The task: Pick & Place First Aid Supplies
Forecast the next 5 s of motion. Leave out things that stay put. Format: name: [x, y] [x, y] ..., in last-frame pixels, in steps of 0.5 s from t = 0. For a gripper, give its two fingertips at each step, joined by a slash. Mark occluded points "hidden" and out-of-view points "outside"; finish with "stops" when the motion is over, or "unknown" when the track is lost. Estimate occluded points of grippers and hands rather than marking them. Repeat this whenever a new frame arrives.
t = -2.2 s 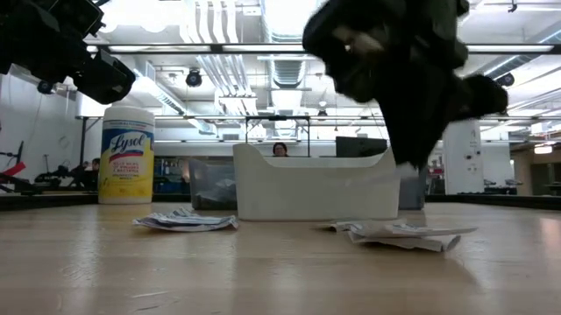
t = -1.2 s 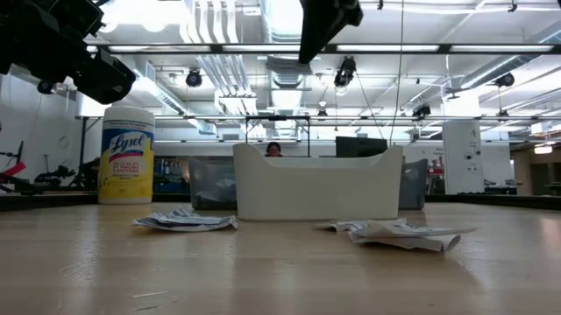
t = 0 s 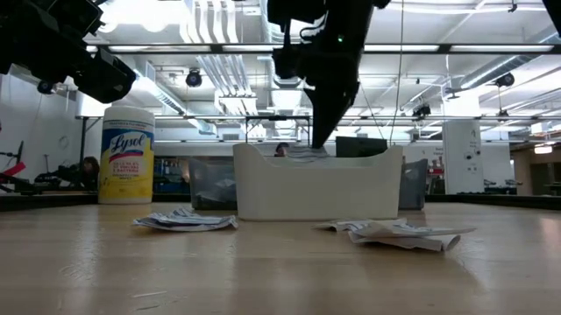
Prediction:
robot's right gripper: [315, 147]/[316, 147] [323, 173]/[323, 173] [324, 182]/[324, 182] [324, 187]/[324, 187] [319, 175]/[321, 175] [312, 41]/[314, 52] outside [425, 4]/[415, 28] [432, 184]/[414, 193] [438, 227]/[422, 229] [420, 198]/[407, 203]

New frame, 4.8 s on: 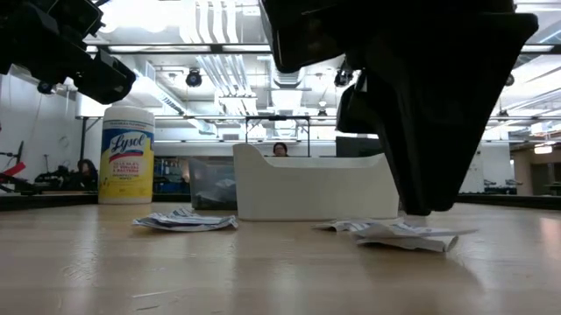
blue-striped bandage packet: [413, 230] [413, 230] [413, 230] [407, 230] [401, 229] [398, 230] [395, 231] stops
white bandage packet: [406, 241] [406, 241] [406, 241] [405, 239] [404, 238] [400, 238] [395, 238] [394, 238] [394, 238] [394, 238] [400, 239]
robot's right gripper: [432, 203]/[419, 208] [397, 204]/[387, 208] [404, 221]/[392, 223] [414, 251]/[401, 249] [402, 255]/[397, 253] [397, 254]/[397, 254] [389, 221]/[389, 221] [403, 212]/[403, 212] [418, 204]/[405, 208] [396, 224]/[385, 223] [402, 252]/[393, 248]

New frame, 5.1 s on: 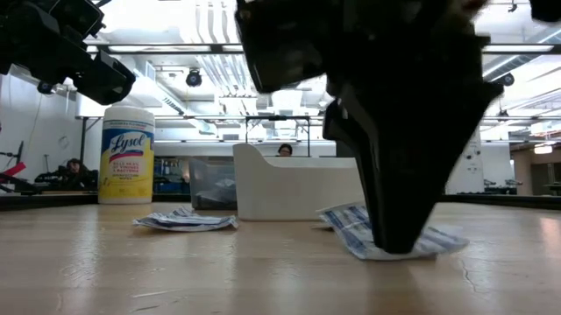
blue-striped bandage packet: [392, 233] [402, 237] [400, 235] [399, 232] [406, 224] [410, 194] [367, 134] [324, 74] [290, 34] [295, 79] [301, 125]
white bandage packet: [401, 240] [408, 242] [407, 241] [406, 240] [411, 241] [433, 243] stops
robot's right gripper: [396, 246]/[388, 243] [385, 231]/[374, 229] [398, 254]/[389, 248] [390, 256]/[388, 253] [413, 258]/[413, 258] [408, 176]/[408, 176] [361, 43]/[361, 43] outside [289, 21]/[289, 21] [307, 68]/[307, 68] [336, 142]/[336, 142]

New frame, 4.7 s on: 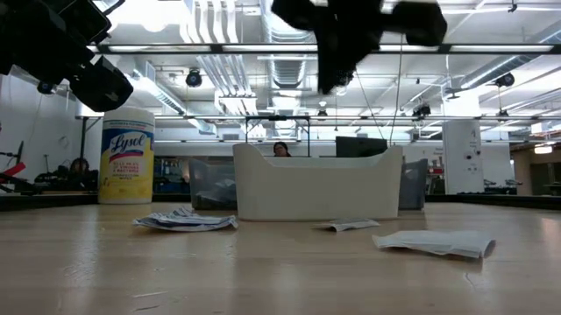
blue-striped bandage packet: [296, 94] [303, 140] [300, 153] hidden hidden hidden hidden hidden hidden hidden hidden
robot's right gripper: [321, 92]/[321, 92] [337, 156]/[337, 156] [337, 151]/[336, 151] [337, 164]/[337, 164] [336, 165]/[336, 165] [342, 167]/[342, 167] [347, 172]/[347, 172] [337, 162]/[327, 161] [331, 90]/[324, 91] [411, 80]/[405, 82] [463, 77]/[460, 81]

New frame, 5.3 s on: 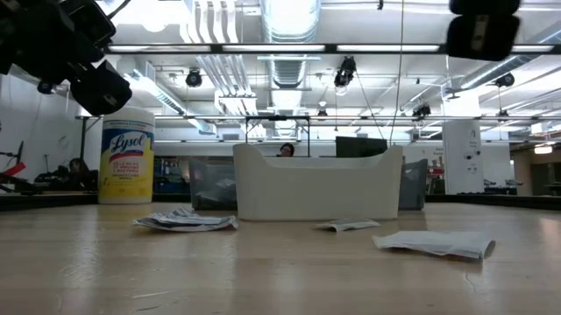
white bandage packet: [433, 243] [433, 243] [433, 243] [433, 243] [433, 243] [453, 243] [486, 243] [500, 243] [500, 243] [509, 237] [498, 187]
robot's right gripper: outside/[456, 8] [517, 24]/[515, 36] [495, 94]/[493, 102] [474, 123]/[484, 141] [472, 174]/[484, 181] [487, 246]/[497, 242] [544, 234]/[548, 227] [525, 174]/[531, 175] [487, 216]/[492, 213] [505, 240]/[507, 235] [514, 238]/[514, 237]

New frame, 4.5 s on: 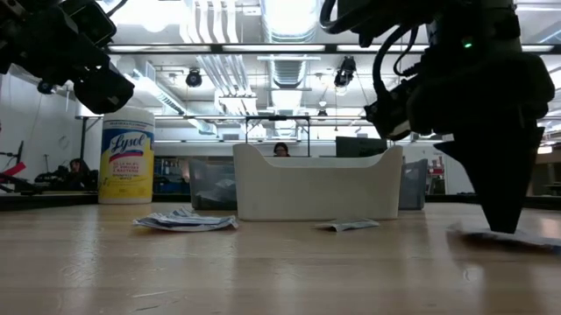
white bandage packet: [509, 237] [498, 187] [487, 136] [432, 106] [367, 81] [306, 59] [310, 79] hidden hidden hidden hidden
robot's left gripper: [131, 87]/[107, 63] [131, 87]/[108, 63] [131, 87]/[108, 63] [131, 87]/[108, 63] [131, 87]/[107, 63] [133, 87]/[111, 65] [139, 91]/[120, 70] [139, 91]/[120, 71] [139, 91]/[120, 71] [144, 93]/[127, 75] [144, 93]/[127, 75]
robot's right gripper: [505, 240]/[507, 235] [514, 238]/[514, 237] [502, 168]/[502, 168] [362, 30]/[363, 30] [315, 41]/[315, 41] [323, 73]/[323, 73] [319, 86]/[319, 86] [317, 110]/[317, 110] [323, 150]/[323, 150] [331, 165]/[331, 165] [336, 183]/[337, 183]

